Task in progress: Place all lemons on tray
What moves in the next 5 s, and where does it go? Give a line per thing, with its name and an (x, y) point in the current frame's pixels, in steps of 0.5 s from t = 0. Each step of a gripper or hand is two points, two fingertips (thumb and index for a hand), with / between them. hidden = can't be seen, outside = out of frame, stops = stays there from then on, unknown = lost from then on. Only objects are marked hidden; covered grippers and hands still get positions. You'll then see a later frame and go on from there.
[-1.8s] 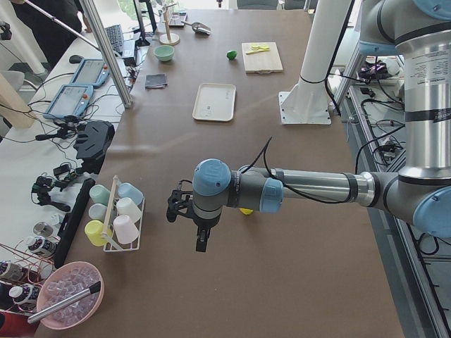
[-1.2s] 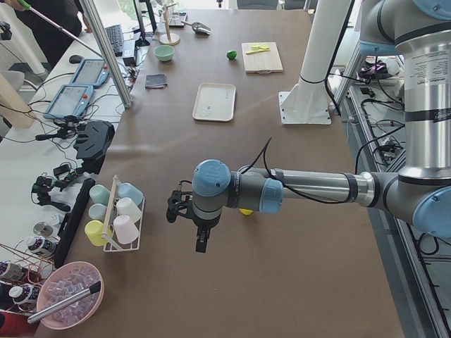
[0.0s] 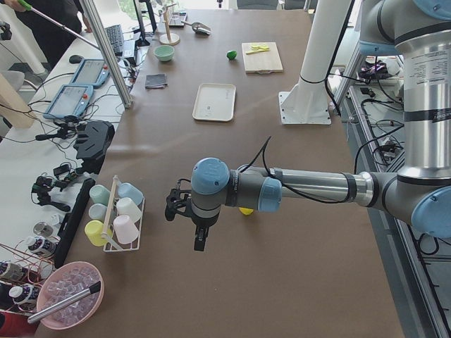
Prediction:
robot's left gripper: (200, 246)/(205, 220) (200, 246)/(205, 220) (198, 244)/(204, 218) (197, 230)/(204, 205) (194, 222)/(201, 197) (193, 228)/(204, 204) (196, 225)/(209, 204) (203, 218)/(217, 199) (207, 210)/(221, 191) (209, 204)/(224, 187) (212, 201)/(227, 185)
robot's right gripper: (219, 8)/(217, 3) (219, 8)/(217, 3) (219, 8)/(217, 3) (217, 8)/(215, 4) (217, 13)/(214, 10) (218, 19)/(212, 17) (215, 26)/(210, 24) (216, 43)/(212, 40) (224, 51)/(221, 47) (229, 53)/(227, 49) (230, 54)/(228, 50)

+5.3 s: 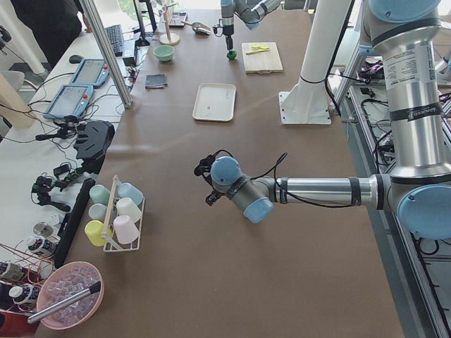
yellow lemon: hidden hidden hidden (247, 207) (247, 207) (247, 207) hidden hidden hidden hidden (210, 103)
green lemon: (232, 55) (232, 55) (228, 53) (222, 50) (218, 48) (213, 47) (213, 50) (213, 54) (214, 59) (213, 67) (212, 73)
hand on the left: outside outside outside (40, 5)/(42, 10) (45, 15)/(46, 23) (51, 28)/(51, 40) (52, 31)/(52, 42) (52, 33)/(53, 44) (52, 37)/(51, 49) (49, 41)/(47, 51) (46, 43)/(43, 52)
robot's left gripper: (214, 200)/(230, 184) (216, 200)/(231, 184) (217, 201)/(232, 185) (223, 202)/(240, 188) (231, 205)/(249, 194) (234, 207)/(252, 196) (236, 210)/(253, 201) (241, 203)/(254, 195) (236, 164)/(244, 152) (209, 127)/(214, 114) (209, 110)/(213, 98)
robot's right gripper: (230, 55)/(228, 51) (230, 57)/(229, 55) (228, 53)/(227, 51) (221, 50)/(220, 48) (214, 48)/(214, 47) (211, 48)/(211, 47) (210, 52)/(210, 50) (210, 54)/(210, 53) (212, 59)/(212, 58) (210, 69)/(210, 67) (210, 78)/(210, 75)

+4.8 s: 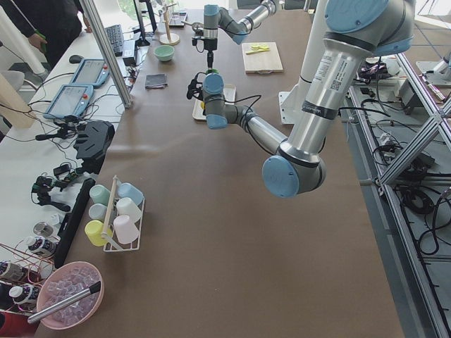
green lemon: (212, 73) hidden hidden hidden (215, 89) hidden hidden (216, 89) stops
robot's left gripper: (207, 113)/(211, 101) (210, 107)/(214, 96) (210, 106)/(214, 96) (213, 110)/(217, 100) (213, 111)/(218, 99) (202, 105)/(208, 91) (181, 123)/(189, 109) (177, 156)/(184, 140) (168, 200)/(180, 181) (168, 236)/(181, 212) (182, 239)/(192, 213)
robot's right gripper: (209, 75)/(210, 72) (211, 82)/(211, 79) (213, 88)/(213, 84) (212, 88)/(212, 83) (205, 76)/(206, 72) (199, 56)/(199, 53) (200, 36)/(198, 32) (203, 32)/(201, 27) (210, 25)/(208, 20) (221, 14)/(217, 8) (228, 5)/outside

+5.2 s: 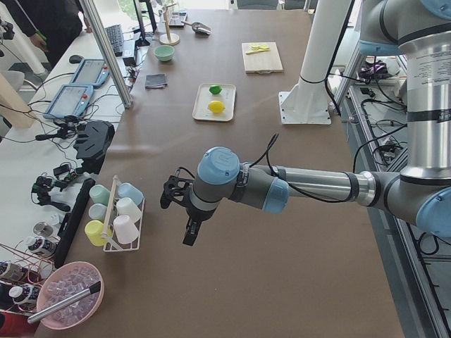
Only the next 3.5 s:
robot's left gripper: (187, 240)/(195, 214) (196, 239)/(202, 212) (197, 234)/(202, 207) (196, 226)/(201, 201) stops

